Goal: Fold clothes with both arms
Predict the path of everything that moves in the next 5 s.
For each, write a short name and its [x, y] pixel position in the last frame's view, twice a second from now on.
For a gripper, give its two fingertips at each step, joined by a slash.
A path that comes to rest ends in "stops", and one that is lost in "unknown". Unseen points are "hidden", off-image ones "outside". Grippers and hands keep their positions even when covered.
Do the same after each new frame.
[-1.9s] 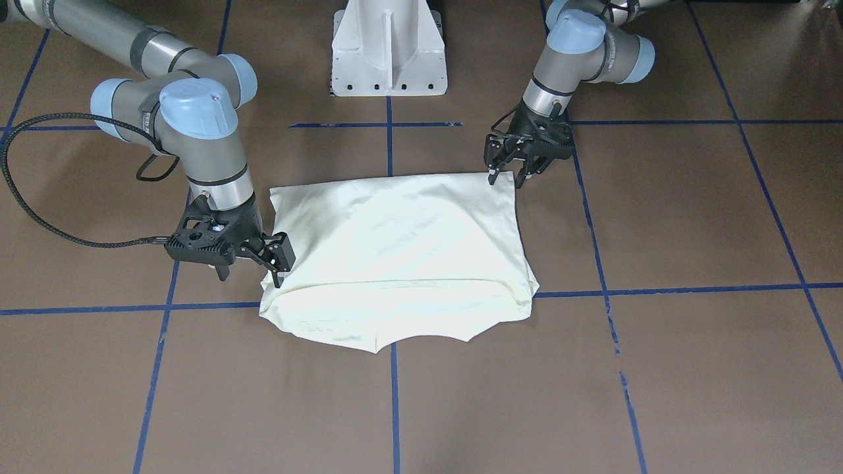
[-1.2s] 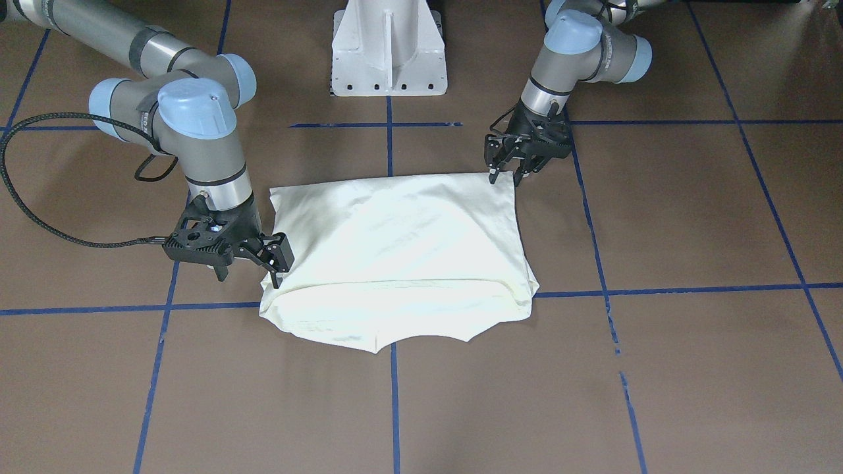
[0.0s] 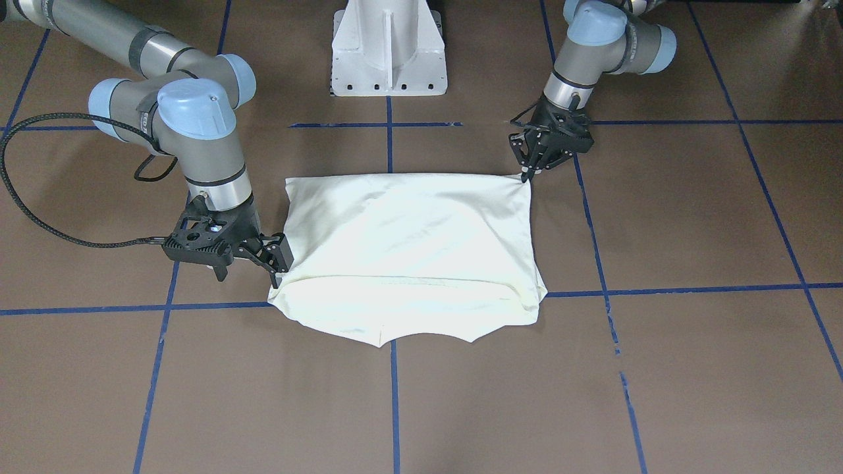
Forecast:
white shirt: [410, 254] [434, 284] [459, 315] [465, 322] [468, 325] stops
robot's left gripper: [525, 183]/[525, 183] [594, 266]/[593, 266] [597, 389]/[596, 389] [600, 423]/[584, 421] [632, 395]/[579, 383] [636, 389]/[579, 375] [636, 386]/[579, 372] stops
robot's right gripper: [277, 285]/[227, 279] [276, 286]/[226, 280] [273, 289]/[223, 281] [281, 288]/[231, 281] [334, 291]/[293, 282] [370, 276]/[338, 269] [378, 265]/[351, 260] [382, 259]/[358, 254] [383, 255]/[360, 250] [376, 253]/[369, 252] [370, 252]/[369, 252]

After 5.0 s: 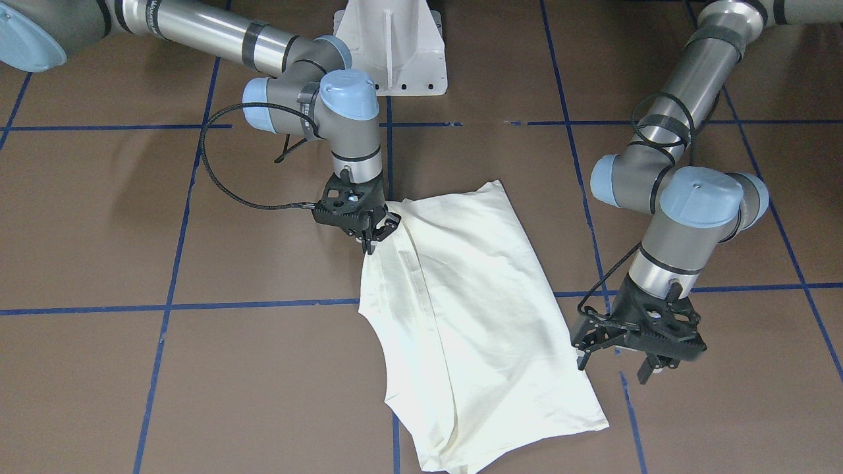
white shirt: [470, 328] [433, 296] [410, 276] [410, 276] [410, 276] [410, 276] [410, 276] [407, 274] [401, 268] stops
robot's left gripper: [637, 381]/[581, 368] [637, 381]/[580, 367] [635, 380]/[578, 366] [618, 349]/[567, 333] [619, 323]/[570, 306] [619, 323]/[571, 305] [619, 323]/[571, 305] [619, 323]/[571, 305] [618, 322]/[570, 305] [619, 322]/[570, 306] [590, 297]/[543, 284]
robot's right gripper: [368, 251]/[367, 251] [338, 213]/[337, 212] [333, 189]/[322, 188] [357, 170]/[314, 172] [361, 166]/[328, 172] [358, 166]/[342, 170] [356, 165]/[348, 167] [351, 166]/[351, 167] [328, 160]/[328, 160] [342, 151]/[318, 151] [349, 153]/[305, 158]

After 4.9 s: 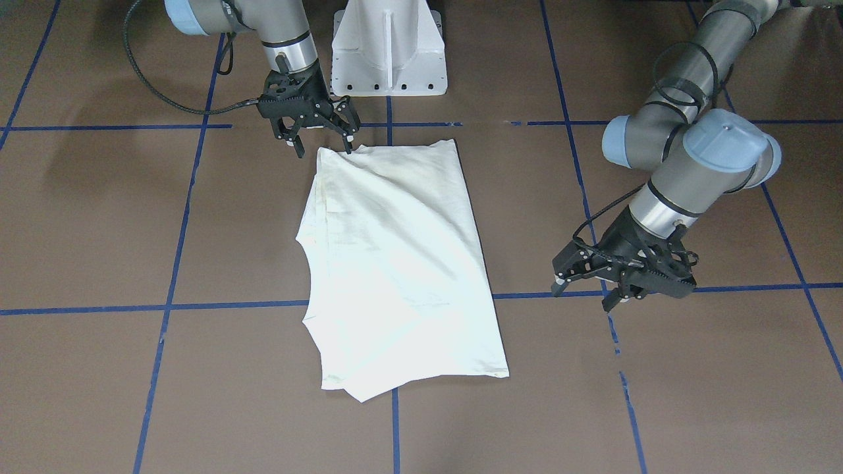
robot's left gripper: [602, 309]/[554, 294] [532, 223]/[493, 214] [485, 157]/[462, 156] [468, 145]/[448, 146] [460, 138]/[437, 139] [452, 142]/[432, 143] stops
robot's right gripper: [349, 153]/[305, 156] [332, 155]/[293, 160] [311, 165]/[276, 165] [305, 169]/[271, 168] stops

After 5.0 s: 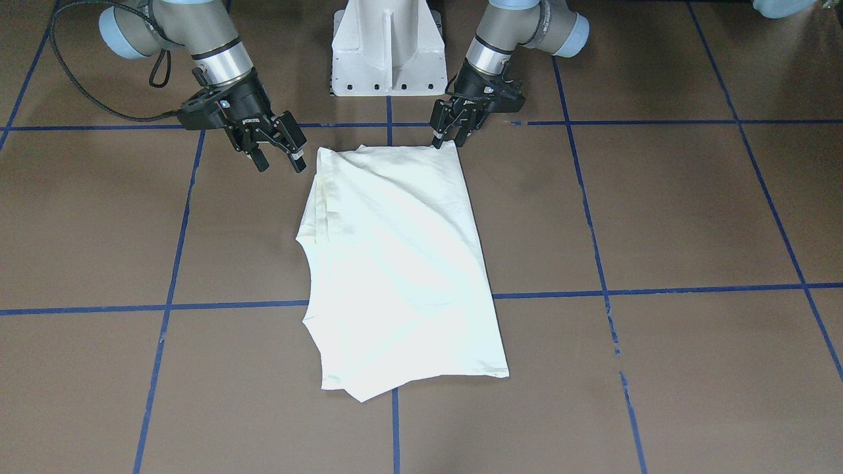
white shirt: [399, 266] [399, 266] [399, 266] [399, 266] [399, 266] [399, 266] [399, 266] [399, 265] [399, 260] [398, 217] [399, 189]
robot's left gripper: [456, 147]/[435, 148] [453, 148]/[436, 149] [443, 149]/[441, 149] [438, 146]/[437, 146] [436, 145]/[435, 145] [436, 145]/[435, 145] [436, 145]/[435, 145] [436, 145]/[435, 145] [431, 129]/[430, 129] [436, 62]/[435, 61] [445, 80]/[443, 80]
robot's right gripper: [302, 172]/[268, 171] [302, 172]/[268, 171] [304, 175]/[271, 173] [331, 183]/[300, 174] [340, 194]/[308, 183] [338, 189]/[308, 179] [337, 189]/[313, 180] [328, 185]/[326, 185] [329, 172]/[328, 172] [320, 118]/[318, 118] [317, 133]/[315, 133]

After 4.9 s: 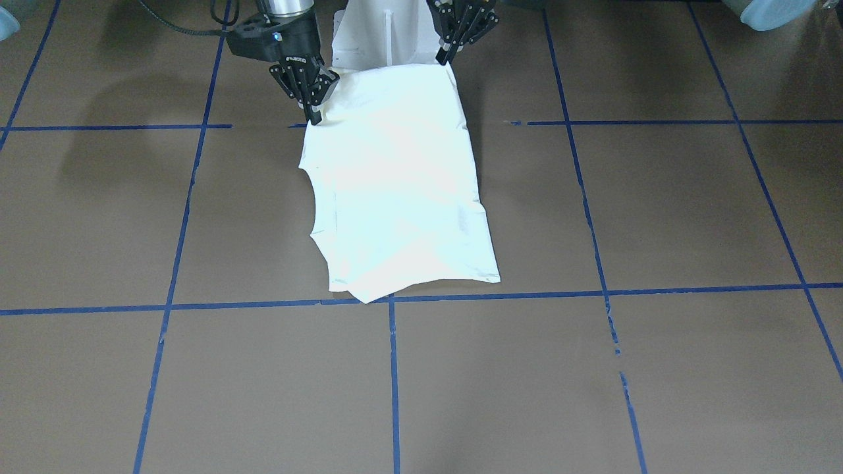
white shirt: [398, 183] [403, 214] [406, 234] [405, 236] stops
robot's left gripper: [443, 65]/[441, 65] [461, 146]/[459, 146] [464, 204]/[463, 204] [468, 221]/[465, 221] [491, 218]/[452, 218] [501, 217]/[452, 214] [501, 217]/[452, 213] [501, 215]/[452, 212] [499, 215]/[450, 210] [488, 210]/[444, 188] [487, 213]/[452, 180]
robot's right gripper: [317, 123]/[315, 123] [321, 179]/[319, 179] [338, 236]/[336, 235] [337, 252]/[334, 251] [364, 243]/[331, 237] [390, 215]/[342, 214] [380, 231]/[333, 231] [358, 263]/[312, 260] [343, 292]/[305, 289] [325, 301]/[290, 301] [318, 296]/[261, 300]

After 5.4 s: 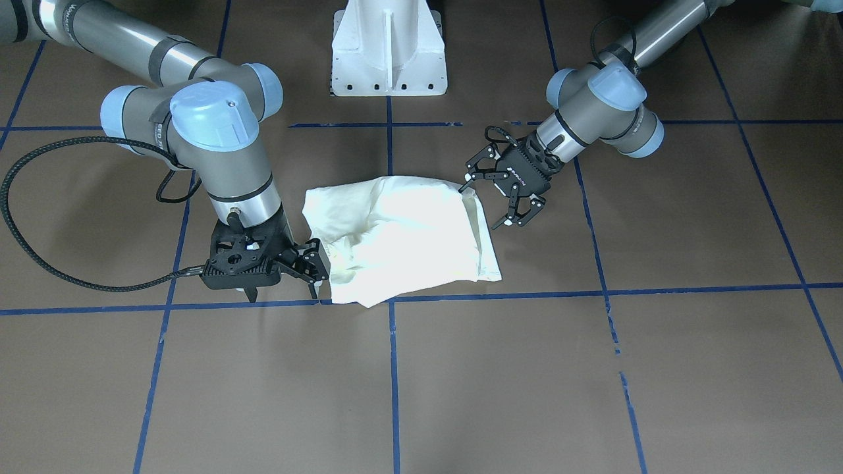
robot's left gripper: [491, 227]/[461, 193] [478, 213]/[452, 179] [463, 200]/[439, 166] [459, 194]/[435, 159] [456, 185]/[435, 149] [455, 175]/[438, 138] [476, 184]/[457, 145] [478, 178]/[456, 142] [438, 170]/[416, 146] [439, 173]/[418, 154] [449, 183]/[427, 166]

